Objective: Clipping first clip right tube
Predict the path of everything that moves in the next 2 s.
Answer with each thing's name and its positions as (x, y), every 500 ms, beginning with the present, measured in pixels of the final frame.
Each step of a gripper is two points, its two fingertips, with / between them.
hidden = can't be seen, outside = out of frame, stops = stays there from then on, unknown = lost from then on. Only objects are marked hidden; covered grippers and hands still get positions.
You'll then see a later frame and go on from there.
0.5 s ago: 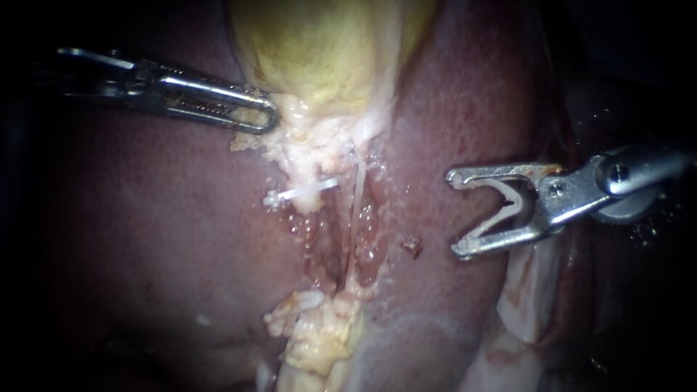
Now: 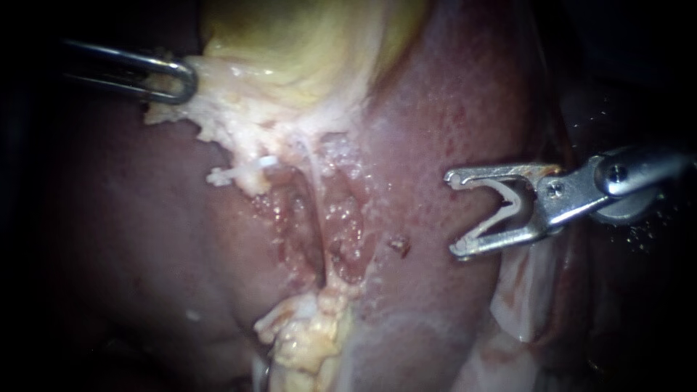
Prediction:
white surgical clip: (493, 210) (443, 226) (365, 246) (343, 273) (336, 300)
right gripper: (448, 177)/(452, 252) (400, 196)/(402, 267) (328, 220)/(329, 283) (302, 248)/(306, 310) (293, 289)/(296, 326)

